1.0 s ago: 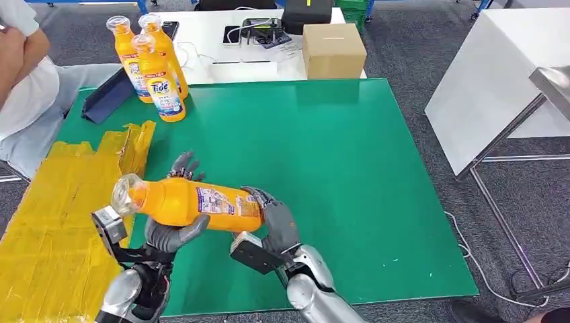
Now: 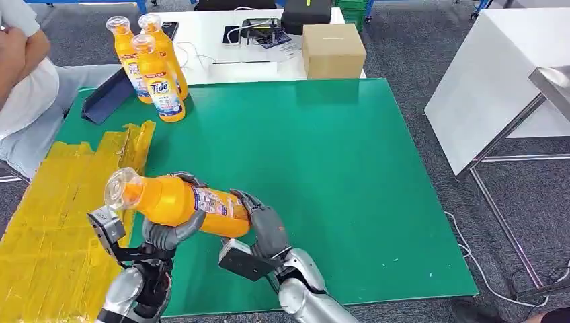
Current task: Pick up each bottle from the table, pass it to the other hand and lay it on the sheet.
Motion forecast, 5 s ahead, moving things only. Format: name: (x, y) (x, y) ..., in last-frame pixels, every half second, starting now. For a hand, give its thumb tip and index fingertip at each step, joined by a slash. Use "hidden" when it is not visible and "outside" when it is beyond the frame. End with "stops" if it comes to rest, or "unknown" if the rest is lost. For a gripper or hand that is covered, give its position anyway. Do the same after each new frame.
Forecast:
orange Tide detergent bottle: (178, 204) (137, 208) (106, 215) (117, 231) (126, 221) (134, 210) (141, 206) (142, 214) stops
left robot hand: (203, 213)/(184, 174) (160, 217)/(152, 179) (127, 223)/(128, 189) (136, 238)/(137, 206) (141, 235)/(144, 198) (146, 231)/(150, 190) (156, 229)/(156, 185) (166, 230)/(146, 179) (172, 231)/(138, 176) (194, 240)/(167, 183) (207, 247)/(179, 192)
right robot hand: (224, 232)/(232, 191) (268, 226)/(300, 175) (309, 220)/(362, 162) (331, 221)/(388, 161) (322, 222)/(375, 161) (313, 222)/(361, 161) (309, 223)/(353, 161) (309, 225)/(353, 162) (309, 227)/(354, 165) (313, 233)/(361, 173) (318, 243)/(368, 186)

